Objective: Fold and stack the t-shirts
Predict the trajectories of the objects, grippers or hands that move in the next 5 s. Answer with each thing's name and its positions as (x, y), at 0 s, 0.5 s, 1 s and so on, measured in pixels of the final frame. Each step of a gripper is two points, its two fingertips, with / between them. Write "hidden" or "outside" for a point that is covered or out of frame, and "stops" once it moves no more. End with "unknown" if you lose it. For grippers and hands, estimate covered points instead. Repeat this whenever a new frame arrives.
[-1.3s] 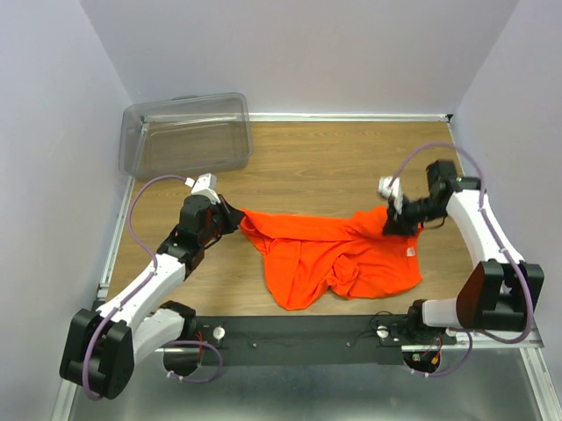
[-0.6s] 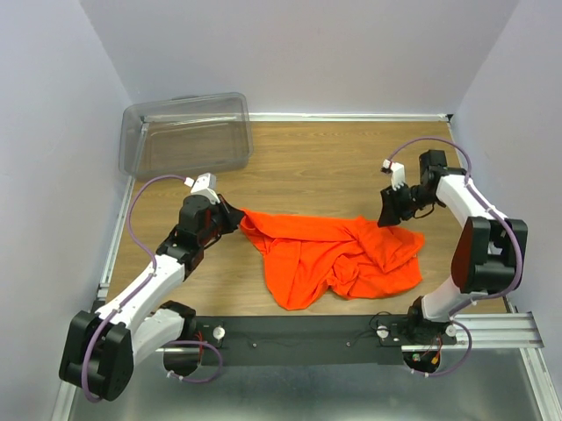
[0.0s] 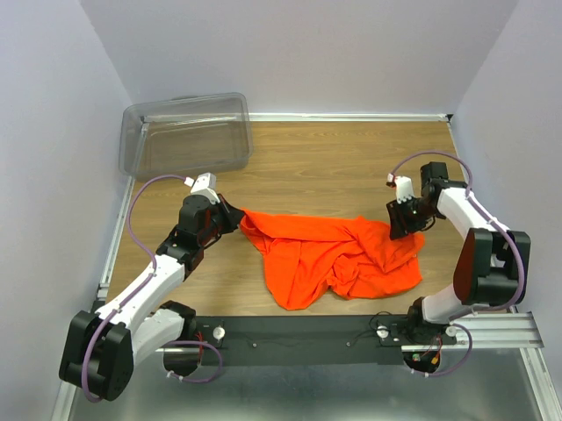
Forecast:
orange t-shirt: (336, 256) (335, 251) (334, 247) (336, 239) (346, 218) (347, 204) (349, 192) stops
robot's left gripper: (243, 212)/(243, 212) (243, 211)/(243, 211) (244, 211)/(244, 211) (259, 158)/(259, 158) (273, 137)/(273, 137) (273, 131)/(273, 131) (263, 112)/(275, 110) (234, 149)/(252, 148) (273, 196)/(288, 197) (266, 220)/(279, 218) (277, 221)/(277, 221)
robot's right gripper: (391, 238)/(400, 234) (394, 245)/(398, 244) (399, 232)/(399, 232) (412, 169)/(412, 169) (410, 142)/(410, 142) (410, 132)/(410, 132) (413, 112)/(413, 112) (382, 163)/(400, 153) (349, 228)/(358, 216) (366, 222)/(381, 210) (403, 222)/(423, 216)

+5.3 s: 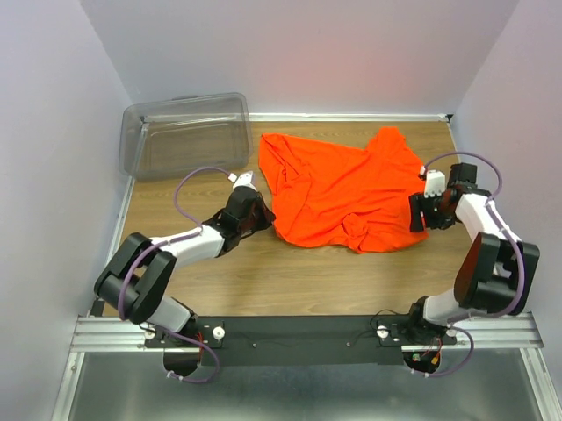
orange t-shirt: (348, 194) (338, 199) (329, 205) (323, 208) (323, 208) (323, 208) (324, 205) (326, 203) (330, 209) (334, 221) (335, 222)
robot's left gripper: (274, 216)/(274, 216) (267, 219)/(267, 219) (239, 226)/(239, 226) (242, 244)/(242, 244) (243, 241)/(243, 241) (245, 240)/(245, 240) (245, 238)/(245, 238) (252, 240)/(252, 240) (257, 245)/(257, 245) (246, 246)/(262, 242) (234, 262)/(251, 254)
robot's right gripper: (411, 229)/(429, 226) (415, 232)/(415, 232) (422, 212)/(424, 211) (382, 241)/(388, 222) (384, 287)/(375, 266) (370, 284)/(369, 282) (384, 241)/(384, 241) (420, 247)/(420, 247) (434, 234)/(434, 234) (415, 260)/(420, 229) (411, 214)/(432, 204)

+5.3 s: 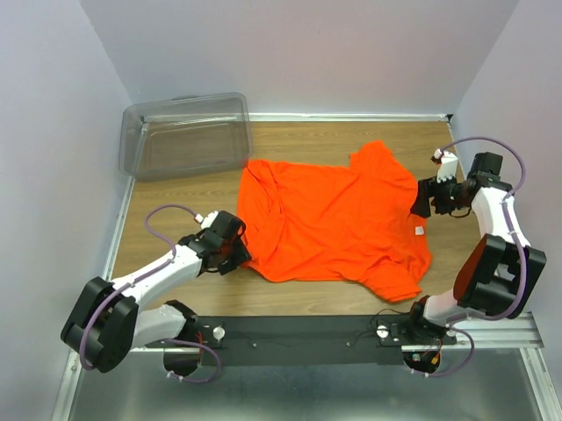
orange t-shirt: (335, 222) (335, 221) (335, 221) (342, 220) (355, 217) stops
robot's left gripper: (237, 266)/(249, 259) (244, 244)/(244, 244) (246, 247)/(246, 247) (248, 253)/(248, 253) (250, 257)/(250, 257) (239, 241)/(260, 235) (267, 177)/(283, 173) (276, 160)/(284, 158) (271, 165)/(279, 164) (273, 166)/(277, 166) (272, 164)/(272, 164)
robot's right gripper: (412, 210)/(430, 204) (418, 199)/(434, 198) (416, 195)/(429, 197) (428, 199)/(428, 199) (457, 194)/(457, 194) (450, 199)/(461, 199) (443, 183)/(456, 181) (424, 192)/(435, 190) (421, 195)/(433, 193) stops

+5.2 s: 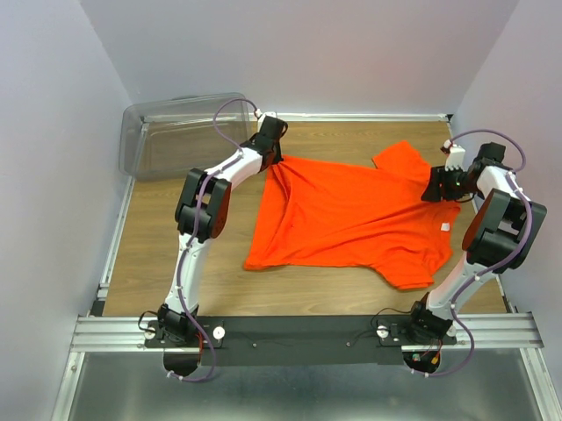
robot's left gripper: (271, 158)/(271, 158) (268, 137)/(268, 137) (260, 146)/(276, 145) (260, 131)/(280, 132) (264, 140)/(283, 140) (270, 146)/(287, 146) (273, 167)/(290, 167) (277, 170)/(294, 171) stops
robot's right gripper: (422, 198)/(433, 196) (423, 207)/(435, 205) (423, 196)/(435, 194) (409, 153)/(419, 154) (400, 144)/(410, 147) (403, 143)/(411, 146) (410, 166)/(410, 166) (415, 171)/(423, 172) (414, 161)/(421, 163) (414, 155)/(421, 157) (413, 153)/(416, 153)

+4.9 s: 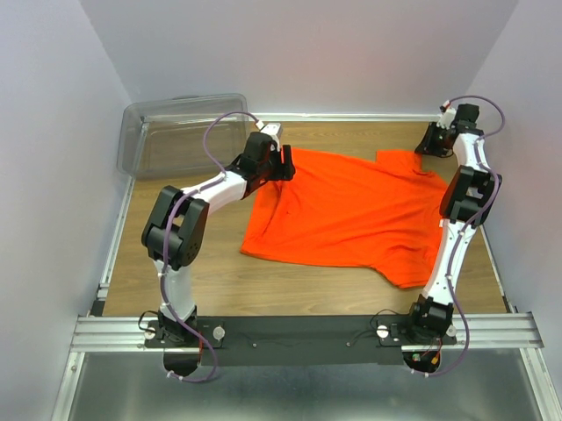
orange t-shirt: (353, 213) (353, 213) (353, 213) (353, 214) (353, 214) (353, 214) (353, 215) (364, 182) (376, 132) (380, 146) (373, 166)
robot's left gripper: (277, 169)/(294, 171) (278, 156)/(295, 157) (268, 145)/(283, 143) (268, 147)/(281, 146) (265, 149)/(278, 149) (272, 150)/(276, 150) (277, 151)/(277, 151) (260, 106)/(260, 106) (159, 72)/(159, 72) (214, 100)/(214, 100) (186, 103)/(186, 103)
robot's right gripper: (414, 152)/(417, 153) (415, 153)/(415, 153) (416, 161)/(416, 161) (427, 169)/(427, 169) (431, 173)/(431, 173) (431, 176)/(431, 176) (431, 176)/(431, 176) (438, 167)/(438, 167) outside outside (535, 55)/(535, 55)

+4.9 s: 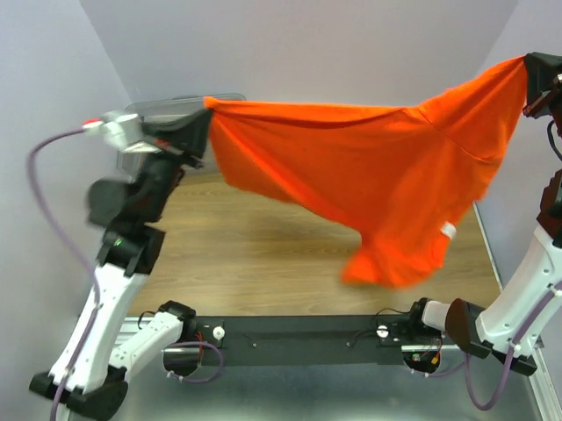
orange t-shirt: (382, 167) (338, 162) (373, 224) (336, 239) (335, 220) (355, 187) (365, 182) (364, 210) (346, 226) (327, 242) (325, 232)
robot's left gripper: (209, 106)/(209, 106) (157, 120)/(157, 120) (209, 123)/(209, 123) (263, 144)/(263, 144) (267, 125)/(267, 125) (259, 126)/(259, 126) (202, 102)/(202, 102) (187, 137)/(187, 137) (244, 162)/(244, 162) (260, 151)/(260, 151) (249, 150)/(249, 150)
robot's right gripper: (530, 53)/(530, 53) outside (527, 74)/(527, 74) (426, 155)/(426, 155) (423, 134)/(423, 134) (429, 110)/(429, 110) (542, 14)/(542, 14) outside (422, 128)/(422, 128) (408, 146)/(408, 146) (403, 121)/(403, 121)

